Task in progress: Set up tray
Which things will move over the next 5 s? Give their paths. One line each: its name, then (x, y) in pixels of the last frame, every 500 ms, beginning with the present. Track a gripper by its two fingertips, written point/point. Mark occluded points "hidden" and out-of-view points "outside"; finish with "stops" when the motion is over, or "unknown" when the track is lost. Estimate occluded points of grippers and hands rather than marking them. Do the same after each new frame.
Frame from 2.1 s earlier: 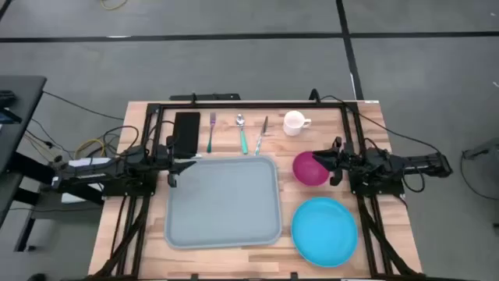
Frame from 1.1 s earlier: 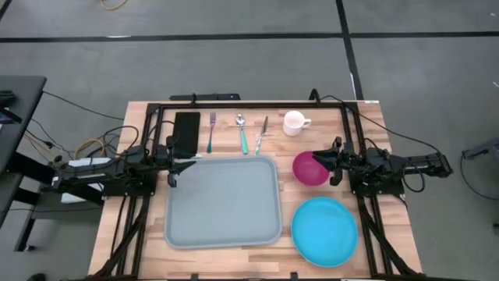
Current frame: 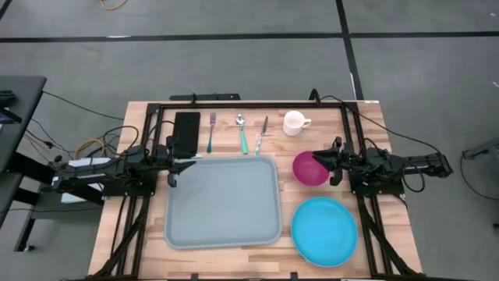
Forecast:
white cup: (295, 123) (295, 123) (295, 123) (295, 123) (295, 123) (295, 123) (295, 123) (295, 123) (294, 122) (289, 121) (279, 132)
robot's right gripper: (312, 156)/(312, 153) (312, 156)/(312, 153) (321, 136)/(321, 136) (299, 133)/(301, 132) (289, 117)/(293, 114) (285, 126)/(292, 119) (281, 125)/(287, 119) (283, 127)/(288, 122) (284, 126)/(285, 125) (286, 126)/(286, 126) (267, 141)/(267, 141)

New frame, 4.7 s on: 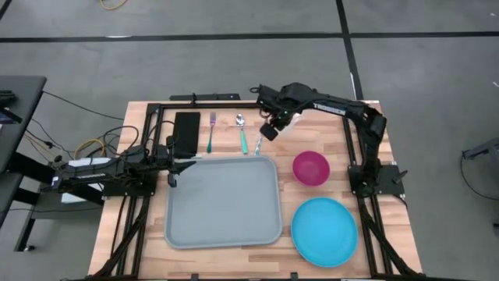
white cup: (286, 120) (275, 140) (263, 159) (261, 164) stops
robot's left gripper: (196, 156)/(196, 162) (196, 156)/(196, 162) (196, 156)/(197, 162) (197, 156)/(197, 162) (197, 156)/(197, 162) (197, 156)/(197, 162) (196, 156)/(197, 162) (197, 158)/(197, 162) (201, 169)/(200, 172) (202, 165)/(202, 168) (202, 165)/(202, 168)
robot's right gripper: (277, 127)/(277, 127) (261, 158)/(261, 157) (257, 173)/(257, 172) (254, 174)/(254, 173) (253, 176)/(255, 172) (245, 173)/(249, 166) (244, 159)/(246, 150) (260, 162)/(262, 154) (288, 173)/(292, 168) (334, 180)/(340, 175) (343, 208)/(348, 202)

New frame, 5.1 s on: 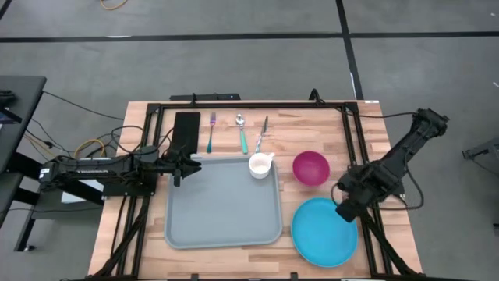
robot's right gripper: (348, 210)/(353, 205) (354, 231)/(361, 228) (344, 234)/(352, 232) (343, 219)/(351, 215) (351, 211)/(356, 205) (351, 212)/(354, 207) (346, 213)/(352, 207) (344, 214)/(350, 208) (343, 215)/(348, 210) (342, 217)/(346, 214) (342, 219)/(344, 217)

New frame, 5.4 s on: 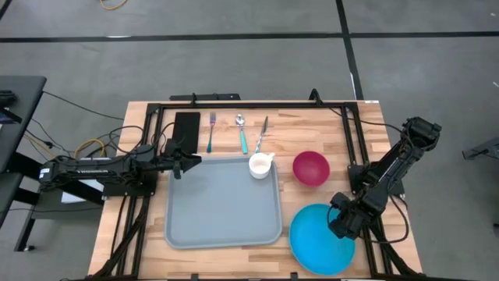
blue plate: (322, 239) (316, 238) (310, 237) (281, 222) (254, 215) (248, 213) (246, 210) stops
robot's right gripper: (343, 222)/(345, 220) (342, 222)/(342, 222) (336, 219)/(336, 219) (312, 212)/(312, 212) (282, 206)/(282, 206) (274, 200)/(274, 200) (272, 199)/(275, 198) (293, 187)/(297, 185) (300, 180)/(303, 177) (296, 180)/(299, 178) (296, 179)/(296, 179)

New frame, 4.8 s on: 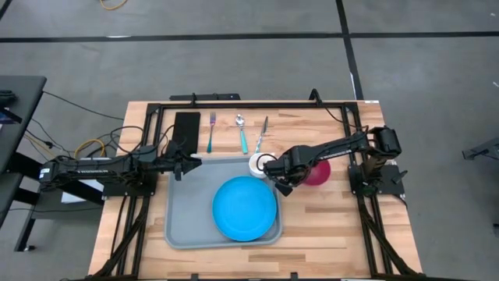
magenta bowl: (312, 168) (305, 165) (271, 165) (256, 184) (245, 197) (243, 196) (245, 198) (246, 201) (244, 203) (243, 205) (242, 207)
robot's right gripper: (296, 180)/(298, 178) (291, 177)/(291, 177) (271, 187)/(271, 187) (263, 207)/(263, 207) (253, 217)/(253, 217) (250, 216)/(250, 216) (250, 217)/(250, 217) (251, 220)/(251, 220) (250, 224)/(249, 221) (249, 222)/(249, 220) (242, 204)/(242, 202)

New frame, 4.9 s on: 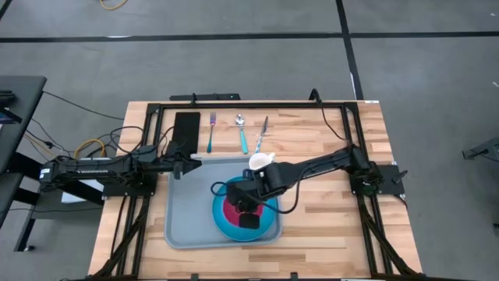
robot's left gripper: (202, 162)/(202, 164) (202, 163)/(202, 165) (202, 157)/(202, 158) (195, 140)/(194, 141) (195, 138)/(193, 138) (195, 137)/(194, 138) (196, 138)/(195, 138) (195, 136)/(194, 136) (195, 135)/(194, 135) (195, 137)/(195, 136) (198, 142)/(197, 141)
robot's right gripper: (241, 206)/(241, 204) (247, 196)/(248, 193) (304, 161)/(304, 159) (360, 144)/(359, 144) (388, 133)/(388, 133) (376, 144)/(375, 144) (340, 145)/(340, 144) (333, 151)/(333, 151) (321, 142)/(321, 142) (315, 137)/(315, 137) (313, 142)/(313, 142)

